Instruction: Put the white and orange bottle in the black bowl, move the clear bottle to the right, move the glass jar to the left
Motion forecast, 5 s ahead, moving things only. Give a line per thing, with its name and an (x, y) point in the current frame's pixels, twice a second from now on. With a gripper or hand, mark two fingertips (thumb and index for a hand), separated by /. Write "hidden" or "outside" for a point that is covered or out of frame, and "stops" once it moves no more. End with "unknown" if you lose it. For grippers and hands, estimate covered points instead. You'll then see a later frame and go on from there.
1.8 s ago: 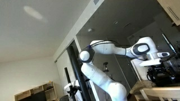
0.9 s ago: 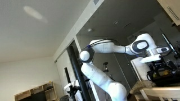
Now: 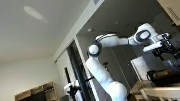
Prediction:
gripper: (178, 57)/(165, 60) (179, 60)/(167, 61) outside/(176, 63) outside outside/(179, 66) outside outside outside outside outside (173, 46)/(168, 48)

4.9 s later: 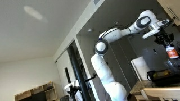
white and orange bottle: (172, 52) (167, 63) (163, 68) (158, 71) (154, 71) (154, 67) (165, 66) (172, 71) (173, 75) stops
gripper: (174, 46)/(169, 47) (164, 58)/(159, 59) (167, 69)/(163, 69) (156, 69)/(155, 69) (150, 69)/(150, 68) (148, 62)/(150, 62) (160, 62)/(163, 60) (165, 67)/(166, 63) (164, 69)/(165, 65) (163, 69)/(164, 64) (162, 62)/(161, 57)

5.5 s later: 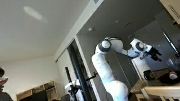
clear bottle: (174, 65) (174, 65) (174, 65) (174, 65) (175, 64) (177, 63) (178, 60) (177, 55) (179, 56) hidden hidden
human hand: (1, 79)/(5, 80) (0, 83)/(2, 84) (0, 91)/(4, 92) outside outside outside outside outside outside outside outside
gripper: (161, 61)/(160, 55) (159, 60)/(159, 55) (164, 63)/(165, 59) (166, 65)/(168, 61) (167, 66)/(169, 62) (170, 65)/(171, 64) (174, 59)/(175, 58) (172, 53)/(173, 53) outside outside outside

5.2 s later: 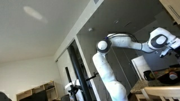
human hand: outside outside outside outside outside outside (30, 75)/(37, 76) (26, 79)/(33, 81) (26, 83)/(33, 86) (28, 86)/(35, 89) (27, 87)/(35, 91)
gripper: outside outside (171, 61)/(171, 55) (166, 62)/(165, 56) (162, 56)/(161, 50) (159, 55)/(158, 50) (158, 55)/(157, 50) (159, 53)/(159, 48) (161, 52)/(162, 48) (165, 52)/(166, 47) (167, 53)/(169, 49)

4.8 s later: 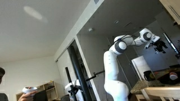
glass jar: hidden hidden hidden hidden hidden hidden hidden hidden hidden (178, 58) (169, 51)
human hand: (29, 88)/(37, 91) (24, 88)/(31, 92) (19, 99)/(26, 100) outside outside outside outside outside outside (4, 95)/(9, 100) outside
gripper: (165, 53)/(167, 48) (170, 54)/(172, 49) (174, 58)/(178, 54) (173, 58)/(177, 53) (175, 57)/(178, 52) (175, 58)/(179, 53) (175, 60)/(179, 56) (176, 61)/(179, 57) (176, 61)/(179, 58) (178, 58)/outside (162, 47)/(163, 45)

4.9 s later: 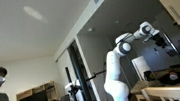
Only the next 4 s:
glass jar: (170, 51) (160, 52) (160, 58) (157, 66) (152, 70) (149, 76) (145, 79) stops
gripper: (164, 48)/(166, 45) (156, 46)/(157, 45) (156, 53)/(157, 52) (153, 61)/(153, 60) (152, 62)/(151, 61) (145, 69)/(143, 69) (143, 72)/(141, 71) (146, 69)/(143, 67) (147, 60)/(145, 57)

